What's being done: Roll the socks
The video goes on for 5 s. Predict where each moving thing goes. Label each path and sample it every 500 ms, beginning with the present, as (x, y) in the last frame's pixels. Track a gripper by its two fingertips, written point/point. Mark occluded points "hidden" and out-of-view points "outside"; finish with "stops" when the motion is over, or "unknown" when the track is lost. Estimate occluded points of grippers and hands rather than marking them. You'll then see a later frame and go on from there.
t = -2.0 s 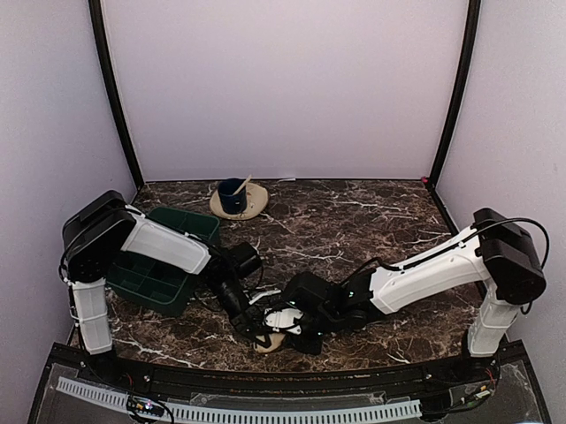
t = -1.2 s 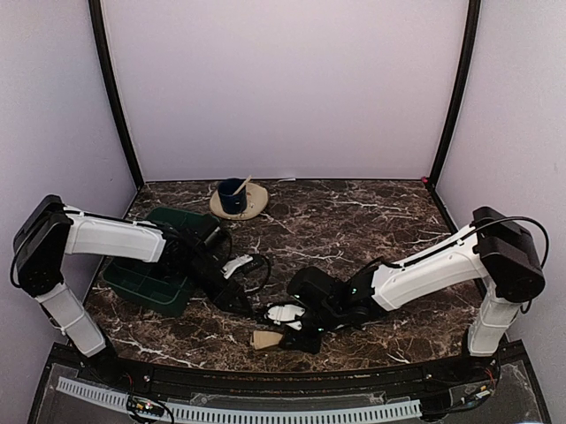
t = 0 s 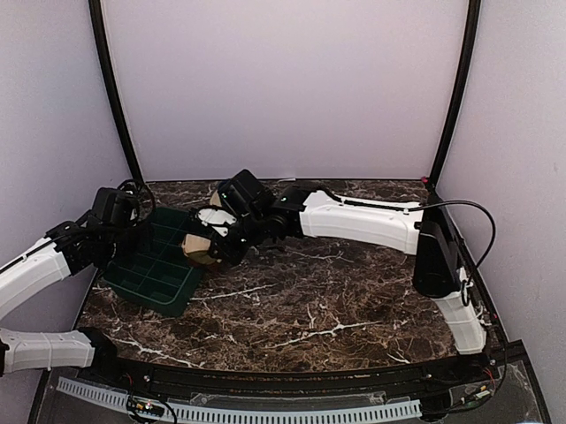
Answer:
rolled beige sock: (200, 250) (189, 236) (181, 244) (191, 250) (201, 256) (222, 261) (234, 256) (236, 260) (230, 271) (225, 282) (225, 292)
green divided tray: (163, 261) (163, 261) (163, 261) (171, 263) (179, 265) (196, 271) (208, 274) (215, 276) (217, 277) stops
left gripper: (149, 247)/(151, 236) (142, 266)/(146, 259) (145, 271)/(150, 264) (147, 266)/(151, 259) (148, 261)/(151, 253) (153, 257)/(155, 249) (159, 265)/(161, 258) (162, 268)/(165, 261) (165, 267)/(168, 261) stops
right gripper: (211, 257)/(199, 231) (203, 244)/(189, 218) (194, 252)/(180, 228) (204, 259)/(191, 234) (215, 265)/(202, 240) (236, 268)/(222, 244) (247, 264)/(232, 240) (248, 269)/(231, 246) (240, 280)/(223, 260) (233, 292)/(216, 275) (232, 302)/(215, 283)

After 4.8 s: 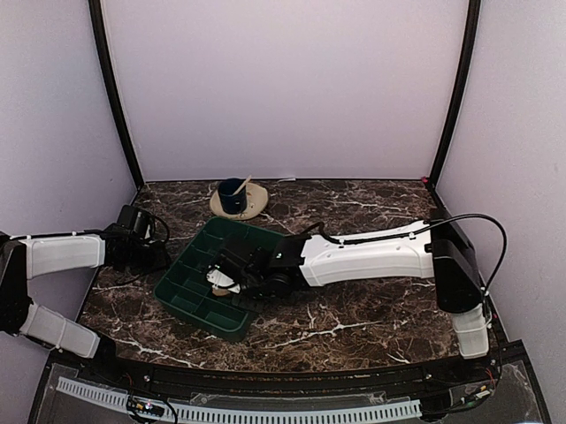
rolled beige sock: (225, 288) (225, 296) (226, 298) (228, 300) (232, 299) (237, 297) (240, 297) (240, 297) (240, 297) (249, 297) (273, 295)
green divided tray: (219, 278) (219, 279) (220, 279) (220, 279) (221, 278) (223, 276) (224, 275) (224, 275) (224, 275) (232, 276) (253, 279)
rolled brown sock: hidden hidden hidden hidden hidden hidden hidden (258, 261) (259, 261) (262, 260) (273, 257)
left gripper: (167, 267)/(170, 261) (168, 267)/(171, 261) (169, 268)/(172, 262) (170, 269)/(173, 263) (171, 270)/(174, 264) (170, 271)/(173, 265) (170, 270)/(173, 264) (172, 269)/(175, 263) (176, 266)/(179, 261) (182, 264)/(185, 259) (192, 264)/(195, 259)
right gripper: (233, 299)/(216, 281) (230, 304)/(215, 286) (230, 304)/(216, 287) (229, 303)/(217, 287) (231, 301)/(219, 286) (233, 293)/(221, 279) (248, 276)/(233, 262) (271, 261)/(258, 246) (277, 257)/(271, 247) (283, 252)/(276, 243) (293, 244)/(286, 239)

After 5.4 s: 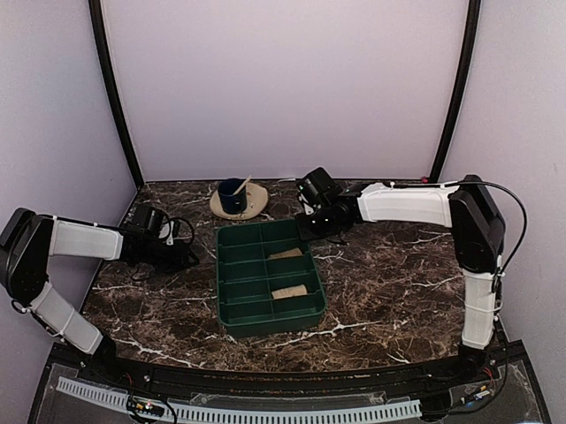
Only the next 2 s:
rolled beige sock: (289, 291) (305, 288) (316, 286) stops
green divided tray: (270, 278) (286, 274) (297, 269) stops
rolled brown sock: (286, 254) (303, 251) (319, 250) stops
left gripper: (196, 265)/(199, 260) (194, 253)/(197, 248) (191, 224)/(194, 216) (184, 199)/(186, 188) (179, 203)/(182, 189)
right gripper: (306, 241)/(300, 236) (324, 242)/(318, 237) (341, 245)/(335, 239) (349, 225)/(344, 211) (373, 222)/(370, 207)

